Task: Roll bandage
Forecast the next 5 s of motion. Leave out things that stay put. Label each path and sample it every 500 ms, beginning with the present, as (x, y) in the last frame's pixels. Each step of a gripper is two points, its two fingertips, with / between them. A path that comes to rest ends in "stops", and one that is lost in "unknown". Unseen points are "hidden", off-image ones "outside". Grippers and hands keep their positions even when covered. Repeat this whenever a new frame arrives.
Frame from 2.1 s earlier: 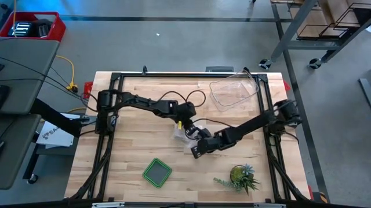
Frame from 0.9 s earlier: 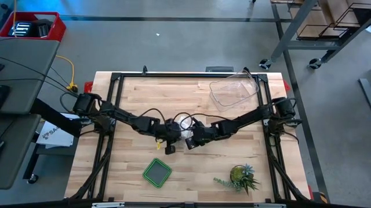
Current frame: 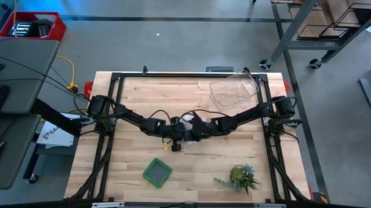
white bandage in clear plastic bag: (187, 127) (189, 128) (189, 131) (188, 137) (188, 138) (190, 138) (190, 138) (191, 138) (196, 136) (225, 111) (240, 90)
robot's left gripper: (183, 136)/(183, 136) (184, 137)/(184, 137) (180, 140)/(180, 140) (179, 147)/(179, 147) (181, 145)/(181, 145) (180, 141)/(180, 141) (178, 130)/(178, 130) (177, 134)/(177, 134) (181, 141)/(181, 141) (178, 121)/(178, 121) (184, 113)/(184, 113)
robot's right gripper: (184, 139)/(184, 139) (188, 144)/(188, 144) (193, 145)/(193, 145) (199, 145)/(199, 145) (196, 141)/(196, 141) (199, 134)/(199, 134) (210, 142)/(214, 140) (198, 141)/(206, 139) (200, 138)/(201, 137) (223, 110)/(223, 110) (240, 74)/(240, 74)

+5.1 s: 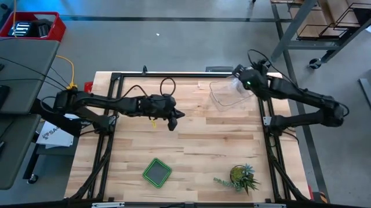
white bandage in clear plastic bag: (242, 87) (233, 90) (234, 91) (235, 93) (232, 96) (216, 103) (200, 111) (195, 121) (190, 131) (184, 134) (182, 129)
clear plastic container: (234, 91) (234, 91) (234, 91) (234, 91) (231, 92) (217, 98) (202, 103) (196, 116) (189, 128) (184, 131) (184, 124)
robot's left gripper: (185, 115)/(185, 115) (182, 110)/(182, 110) (181, 107)/(181, 107) (180, 108)/(180, 108) (178, 112)/(178, 112) (178, 115)/(178, 115) (164, 105)/(164, 105) (153, 99)/(153, 99) stops
robot's right gripper: (240, 73)/(240, 73) (235, 87)/(235, 87) (233, 93)/(239, 94) (247, 89)/(255, 90) (253, 86)/(260, 86) (236, 93)/(243, 93) (219, 117)/(226, 116) (224, 148)/(229, 143) (208, 139)/(215, 138) (202, 123)/(208, 126) (203, 127)/(209, 131)

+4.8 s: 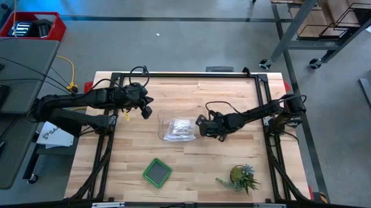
robot's left gripper: (153, 99)/(153, 99) (154, 99)/(155, 99) (158, 97)/(159, 98) (157, 97)/(157, 97) (151, 110)/(151, 110) (149, 117)/(149, 117) stops
robot's right gripper: (201, 126)/(206, 130) (204, 126)/(210, 127) (208, 124)/(214, 125) (210, 115)/(216, 113) (210, 114)/(215, 111) (213, 108)/(218, 106) (234, 105)/(234, 105) (225, 106)/(225, 106) (229, 114)/(229, 114) (230, 126)/(230, 126) (232, 120)/(232, 120)

